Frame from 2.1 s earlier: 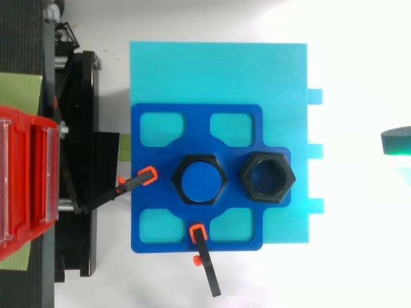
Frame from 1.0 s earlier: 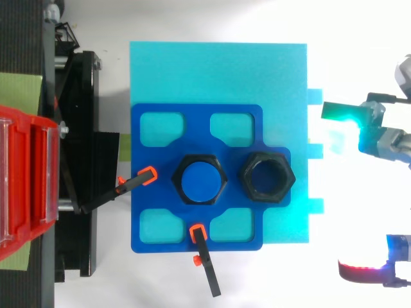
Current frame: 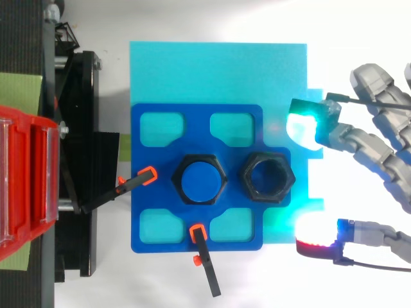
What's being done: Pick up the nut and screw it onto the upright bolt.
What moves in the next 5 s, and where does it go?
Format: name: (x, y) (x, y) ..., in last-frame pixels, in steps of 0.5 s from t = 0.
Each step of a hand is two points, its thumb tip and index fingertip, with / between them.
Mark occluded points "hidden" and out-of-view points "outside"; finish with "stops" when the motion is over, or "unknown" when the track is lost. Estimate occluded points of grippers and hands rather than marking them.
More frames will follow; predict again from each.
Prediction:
black hex nut: (267, 177) (267, 177) (267, 177) (267, 177) (267, 177) (267, 177) (267, 178) (267, 179) (267, 184) (266, 185) (286, 180)
five-fingered robot hand: (304, 225)/(295, 136) (291, 229)/(279, 141) (279, 227)/(270, 138) (273, 223)/(268, 133) (270, 230)/(264, 138) (270, 234)/(262, 143) (268, 227)/(260, 145) (266, 222)/(259, 147) (264, 220)/(261, 150) (263, 223)/(258, 153) (286, 220)/(278, 144)

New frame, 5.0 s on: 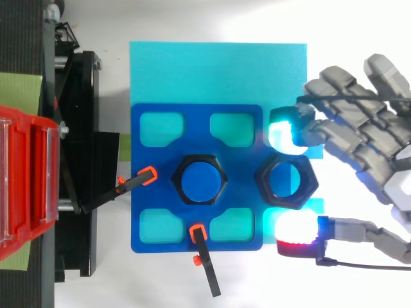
black hex nut: (286, 180) (288, 181) (252, 222) (218, 234) (178, 198) (182, 179) (193, 185) (197, 185) (202, 184) (205, 183) (202, 181)
five-fingered robot hand: (286, 220)/(278, 144) (295, 232)/(275, 132) (277, 284)/(227, 162) (252, 288)/(186, 176) (209, 242)/(148, 146) (209, 221)/(154, 130) (217, 222)/(168, 143) (221, 221)/(172, 144) (224, 218)/(177, 145) (228, 217)/(181, 146) (226, 216)/(177, 143)

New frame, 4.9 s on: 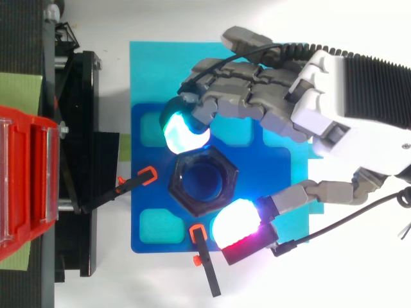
black hex nut: (203, 181) (198, 184) (199, 181) (200, 178) (200, 180) (200, 186) (200, 189) (202, 185) (204, 185) (205, 182) (205, 182)
five-fingered robot hand: (227, 216)/(179, 143) (223, 218)/(171, 144) (224, 216)/(173, 142) (223, 214)/(175, 140) (223, 215)/(176, 141) (223, 220)/(176, 148) (223, 222)/(177, 151) (225, 219)/(179, 147) (227, 218)/(181, 147) (228, 214)/(182, 144) (230, 212)/(185, 143)

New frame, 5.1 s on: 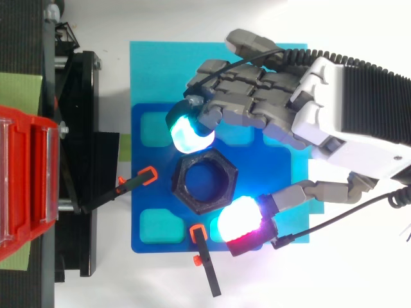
five-fingered robot hand: (230, 211)/(186, 142) (231, 210)/(186, 142) (233, 215)/(177, 138) (235, 219)/(167, 133) (229, 262)/(147, 166) (229, 271)/(151, 175) (229, 263)/(161, 173) (228, 251)/(166, 165) (226, 230)/(182, 155) (225, 210)/(192, 146) (225, 199)/(200, 142)

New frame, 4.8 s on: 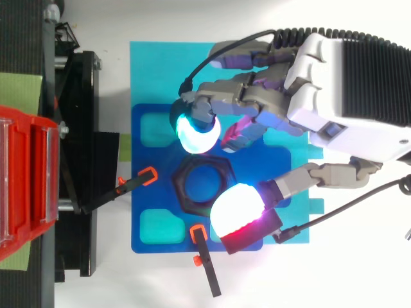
five-fingered robot hand: (224, 203)/(196, 143) (225, 193)/(206, 141) (230, 173)/(220, 130) (227, 161)/(191, 97) (212, 191)/(137, 102) (196, 232)/(125, 153) (195, 260)/(131, 189) (202, 262)/(146, 199) (204, 245)/(149, 186) (205, 227)/(158, 173) (207, 209)/(170, 157)

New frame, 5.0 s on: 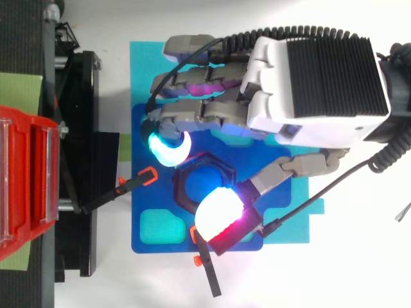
five-fingered robot hand: (207, 209)/(170, 157) (211, 181)/(192, 142) (213, 173)/(194, 134) (212, 187)/(161, 138) (211, 201)/(128, 143) (210, 214)/(105, 151) (225, 257)/(128, 200) (227, 255)/(130, 193) (228, 241)/(149, 180) (228, 231)/(160, 172) (229, 211)/(175, 158)

